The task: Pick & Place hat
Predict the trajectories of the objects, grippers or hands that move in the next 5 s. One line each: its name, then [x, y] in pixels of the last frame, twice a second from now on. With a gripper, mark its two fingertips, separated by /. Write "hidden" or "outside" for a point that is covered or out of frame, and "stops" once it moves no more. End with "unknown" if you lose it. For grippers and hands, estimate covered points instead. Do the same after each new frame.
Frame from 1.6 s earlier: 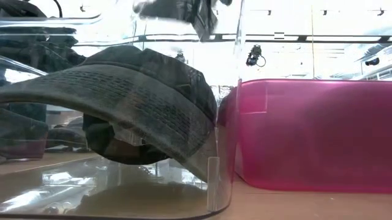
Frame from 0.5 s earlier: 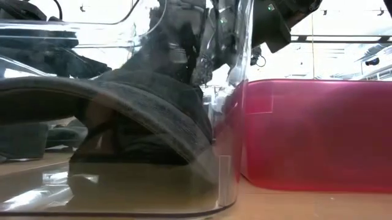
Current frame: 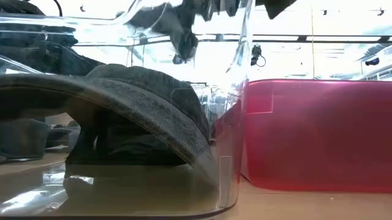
robot's left gripper: [111, 72]/[107, 69] [111, 72]/[107, 69] [111, 72]/[107, 69] [111, 71]/[107, 68] [111, 72]/[107, 68] [111, 73]/[107, 67] [110, 65]/[104, 57] [109, 47]/[101, 36] outside outside outside
robot's right gripper: outside/[120, 19] outside outside [218, 13]/[215, 24] outside outside outside [314, 15]/[307, 27] [302, 63]/[299, 67] stops

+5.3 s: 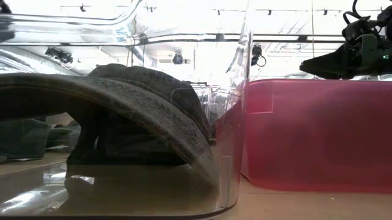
dark gray baseball cap: [108, 116] [108, 116] [108, 116] [108, 116] [108, 116] [108, 116] [108, 116] [108, 118] [105, 126] [100, 136] [96, 139]
dark gray baseball cap: [17, 133] [17, 133] [17, 133] [17, 133] [13, 128] [24, 66] [56, 22] [97, 32] [116, 73] [117, 98] [111, 90]
robot's left gripper: outside outside outside outside outside outside outside outside [114, 74]/[114, 74] [115, 127]/[114, 127] [112, 110]/[102, 104]

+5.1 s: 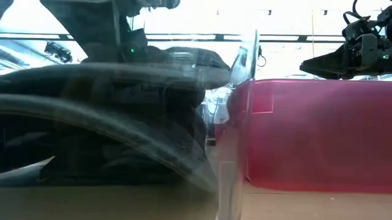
dark gray baseball cap: [95, 139] [92, 138] [92, 138] [67, 142] [65, 145] stops
dark gray baseball cap: [110, 89] [104, 74] [104, 73] [80, 79] [82, 74] [83, 69] [83, 64] stops
clear plastic bin: [118, 107] [113, 107] [113, 107] [89, 107] [87, 107] stops
robot's left gripper: [113, 107]/[98, 97] [141, 62]/[131, 43] [204, 60]/[205, 53] [167, 103]/[167, 99] [166, 104]/[164, 101] [187, 89]/[184, 84] [145, 46]/[138, 40] [104, 42]/[100, 45] [89, 90]/[87, 90] [96, 105]/[95, 105] [92, 112]/[91, 111]

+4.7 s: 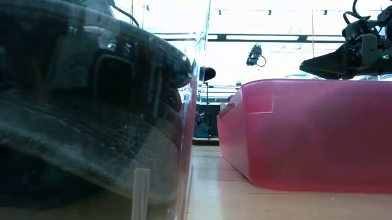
dark gray baseball cap: [64, 145] [64, 145] [64, 145] [64, 145] [64, 145] [64, 145] [64, 145] [64, 145] [64, 145] [66, 145] [78, 143]
dark gray baseball cap: [83, 64] [83, 64] [83, 64] [83, 64] [83, 64] [83, 64] [83, 64] [83, 64] [83, 69] [85, 98] [98, 94]
dark gray baseball cap: hidden hidden hidden hidden hidden [81, 26] [110, 14] [106, 11] [98, 31] [98, 75] [109, 72]
clear plastic bin: [85, 107] [85, 107] [85, 107] [85, 107] [85, 107] [85, 107] [85, 107] [85, 107] [84, 107] [85, 107] [104, 107]
robot's left gripper: [95, 107]/[94, 106] [90, 117]/[88, 117] [87, 128]/[86, 127] [99, 110]/[99, 110] [114, 73]/[114, 73] [115, 33]/[115, 33] outside outside [75, 10]/[75, 10] [87, 115]/[87, 115] [106, 122]/[104, 120]

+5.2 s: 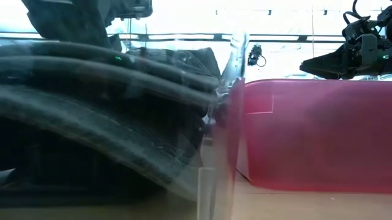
dark gray baseball cap: [101, 90] [93, 66] stops
dark gray baseball cap: [110, 68] [99, 44] stops
robot's left gripper: [104, 120]/[98, 113] [113, 49]/[102, 22] [128, 40]/[119, 13] [136, 41]/[122, 21] [160, 73]/[154, 64] [162, 81]/[155, 73] [148, 50]/[139, 39] [118, 33]/[110, 24] [98, 27]/[90, 18] [99, 24]/[90, 15] [101, 55]/[93, 52]

